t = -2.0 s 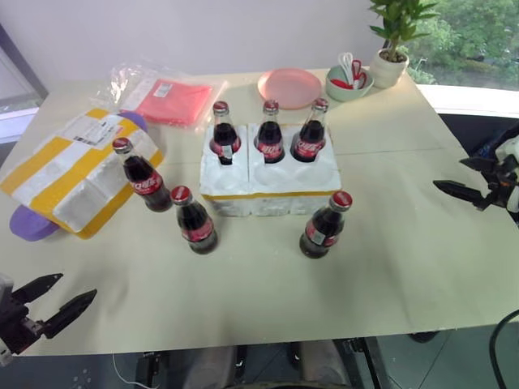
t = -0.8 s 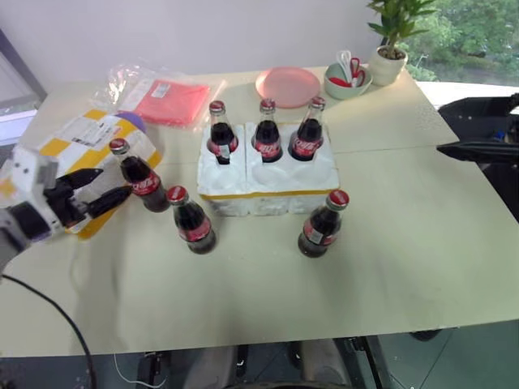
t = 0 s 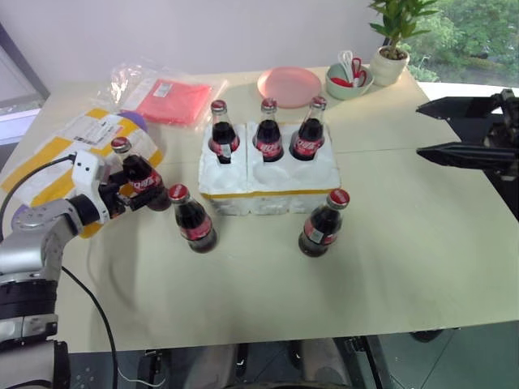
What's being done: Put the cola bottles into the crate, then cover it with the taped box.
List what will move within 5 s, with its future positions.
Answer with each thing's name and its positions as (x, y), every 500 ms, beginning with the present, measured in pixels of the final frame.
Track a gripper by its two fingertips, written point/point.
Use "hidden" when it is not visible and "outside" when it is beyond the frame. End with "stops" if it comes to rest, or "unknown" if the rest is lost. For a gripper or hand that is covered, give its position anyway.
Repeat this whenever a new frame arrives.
glass cola bottle: (143, 177) (141, 173) (189, 100) (246, 103) (263, 124) (269, 136) (275, 157) (276, 161) stops
left gripper: (138, 170)/(164, 189) (144, 173)/(165, 186) (197, 105)/(212, 128) (252, 107)/(264, 131) (268, 126)/(278, 150) (269, 133)/(277, 157) (241, 125)/(246, 155) (174, 151)/(185, 185) (173, 198)/(190, 231) (200, 202)/(217, 231) (200, 209)/(213, 230)
right gripper: (415, 110)/(416, 151) (411, 111)/(411, 152) (410, 121)/(405, 160) (431, 130)/(420, 169) (438, 126)/(423, 163) (438, 125)/(422, 162) (424, 125)/(410, 163) (406, 127)/(396, 162) (398, 129)/(389, 164) (398, 139)/(394, 177) (397, 147)/(396, 186)

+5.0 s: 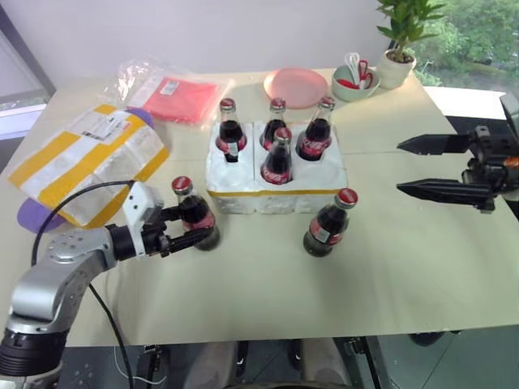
glass cola bottle: (197, 216) (157, 107) (211, 143) (233, 161) (229, 163) stops
glass cola bottle: (327, 224) (327, 224) (327, 224) (327, 224) (327, 224) (327, 224) (337, 216) (361, 128) (340, 150) (321, 161) (321, 161)
left gripper: (200, 209)/(213, 230) (166, 108)/(187, 130) (207, 141)/(222, 169) (201, 144)/(212, 176) (220, 194)/(222, 239) (228, 196)/(231, 241) (226, 192)/(231, 235) (226, 186)/(233, 228) (223, 185)/(231, 226) (182, 188)/(198, 223) (48, 210)/(87, 219)
right gripper: (397, 147)/(396, 186) (397, 144)/(395, 184) (396, 148)/(387, 185) (425, 169)/(406, 199) (384, 219)/(368, 250) (342, 216)/(324, 246) (336, 214)/(316, 231) (354, 133)/(328, 147) (338, 147)/(315, 167) (351, 146)/(337, 172) (385, 124)/(377, 153)

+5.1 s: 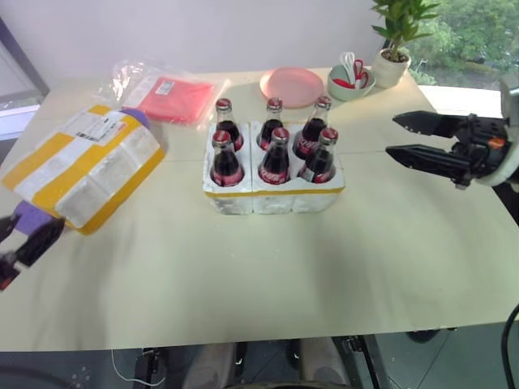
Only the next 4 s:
white foam box with yellow tape: (85, 169) (85, 169) (86, 168) (89, 165) (91, 161) (81, 132) (100, 84) (241, 58) (272, 119)
left gripper: (21, 214)/(65, 218) (2, 247)/(30, 257) (16, 210)/(43, 242) (40, 200)/(58, 220) (41, 197)/(54, 211) (27, 171)/(38, 182) (31, 118)/(42, 132) (135, 62)/(142, 80) (184, 107)/(183, 126)
right gripper: (392, 119)/(385, 149) (385, 115)/(379, 145) (388, 123)/(380, 153) (396, 127)/(389, 160) (397, 133)/(391, 168) (398, 138)/(391, 174) (399, 147)/(391, 183) (406, 152)/(394, 186) (414, 155)/(399, 188)

